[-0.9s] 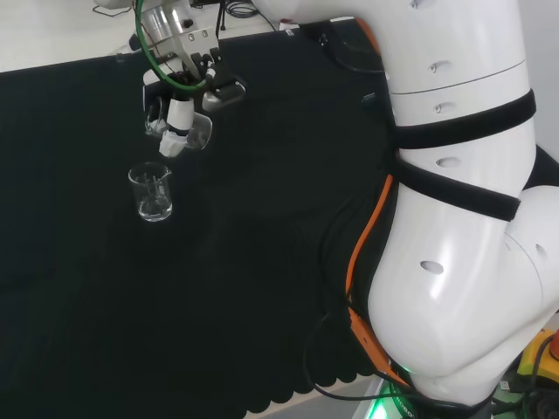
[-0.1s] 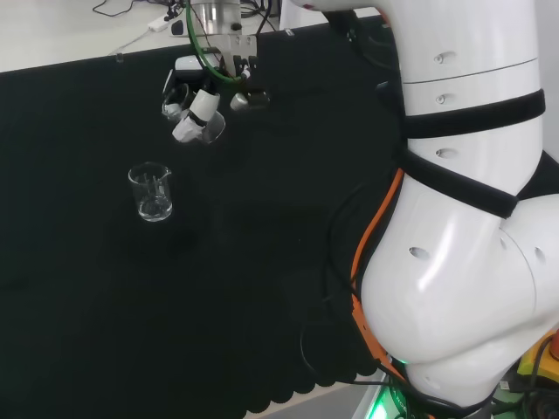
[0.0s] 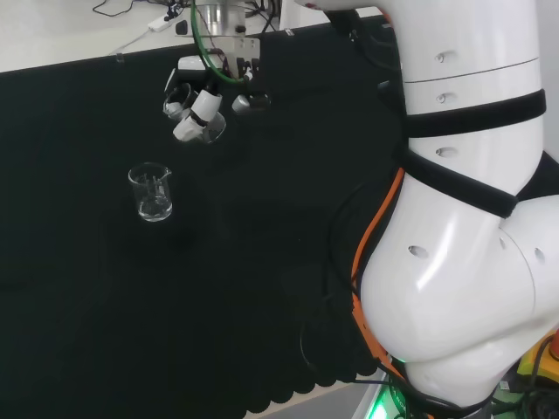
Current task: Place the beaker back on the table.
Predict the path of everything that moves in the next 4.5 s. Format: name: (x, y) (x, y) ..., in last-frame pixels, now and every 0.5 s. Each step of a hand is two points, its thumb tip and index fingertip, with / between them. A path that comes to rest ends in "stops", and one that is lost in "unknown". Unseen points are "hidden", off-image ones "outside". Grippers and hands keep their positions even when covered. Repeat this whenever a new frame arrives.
clear glass beaker: (196, 113) (202, 119) (209, 131) (208, 143) (207, 156) (207, 165) stops
white and black robot hand: (178, 134)/(171, 110) (184, 135)/(180, 110) (189, 142)/(188, 121) (188, 154)/(188, 133) (187, 168)/(188, 146) (186, 178)/(188, 155) (185, 180)/(183, 154) (185, 175)/(170, 140) (184, 172)/(165, 131) (187, 163)/(170, 118)

